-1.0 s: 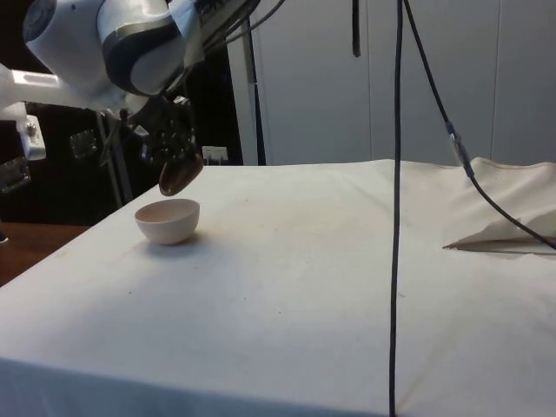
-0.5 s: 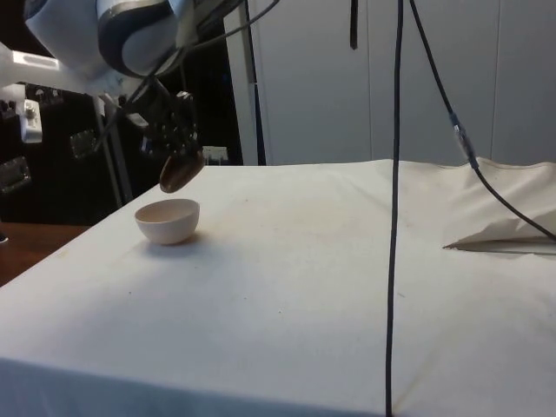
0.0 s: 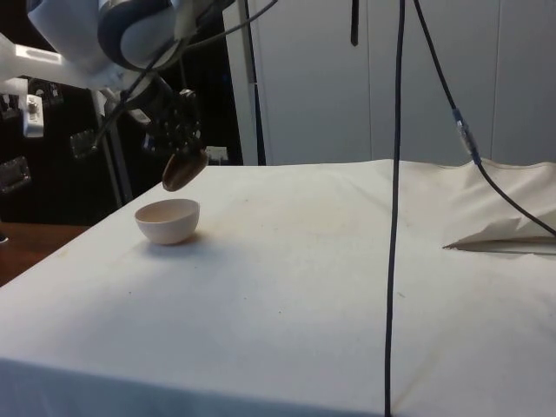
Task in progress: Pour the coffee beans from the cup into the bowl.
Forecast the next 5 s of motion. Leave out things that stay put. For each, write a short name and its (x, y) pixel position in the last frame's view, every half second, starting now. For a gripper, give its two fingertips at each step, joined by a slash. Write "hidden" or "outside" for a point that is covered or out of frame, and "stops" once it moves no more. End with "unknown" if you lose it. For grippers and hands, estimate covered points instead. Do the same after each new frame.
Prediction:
small brown wooden cup: (185, 169) (190, 165) (196, 164) (198, 169) (204, 171) (214, 176) (223, 183) (232, 190) (235, 205) (239, 219) (238, 232)
black robot gripper: (189, 162)/(194, 157) (194, 157)/(199, 152) (201, 156)/(205, 152) (203, 160)/(207, 156) (209, 162)/(214, 158) (219, 167)/(224, 163) (229, 174)/(233, 170) (238, 182)/(242, 177) (242, 195)/(246, 191) (246, 209)/(250, 205) (245, 223)/(249, 218)

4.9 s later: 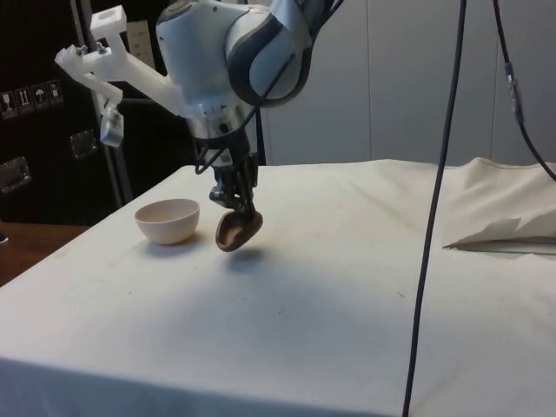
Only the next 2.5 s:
small brown wooden cup: (239, 230) (235, 241) (229, 248) (231, 254) (233, 258) (233, 258)
black robot gripper: (246, 221)/(250, 216) (242, 232)/(245, 227) (235, 241)/(239, 235) (229, 245)/(243, 227) (223, 242)/(246, 214) (222, 212)/(244, 188)

